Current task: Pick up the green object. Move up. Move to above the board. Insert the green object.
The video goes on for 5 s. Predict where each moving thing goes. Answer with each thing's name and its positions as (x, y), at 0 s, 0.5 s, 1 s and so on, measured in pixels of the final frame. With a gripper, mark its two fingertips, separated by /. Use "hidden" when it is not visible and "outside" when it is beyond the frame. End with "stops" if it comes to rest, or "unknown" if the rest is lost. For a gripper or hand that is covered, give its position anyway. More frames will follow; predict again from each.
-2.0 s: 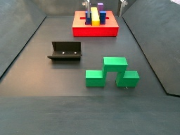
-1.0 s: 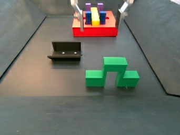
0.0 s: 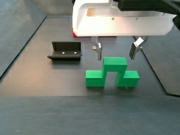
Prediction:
green arch-shaped block: (112, 73) (112, 73) (111, 73) (111, 73) (111, 73) (112, 65) (115, 52) (122, 24) (124, 1) (112, 0) hidden
gripper: (99, 57)/(130, 57) (97, 59)/(126, 59) (96, 67)/(124, 66) (104, 67)/(117, 67) (104, 67)/(117, 67) (105, 68)/(117, 68) (105, 56)/(119, 56) (112, 10)/(132, 10) outside outside outside

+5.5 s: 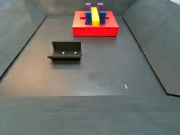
green arch-shaped block: hidden hidden (94, 0) (94, 2) (94, 4) (96, 10) (94, 10) (94, 10) (95, 11) (95, 13) (95, 15)
gripper: outside outside outside outside outside (92, 3)/(99, 3) (90, 3)/(97, 4) (90, 4)/(97, 4) (90, 5)/(97, 5) (92, 5)/(99, 6) (91, 10)/(97, 10)

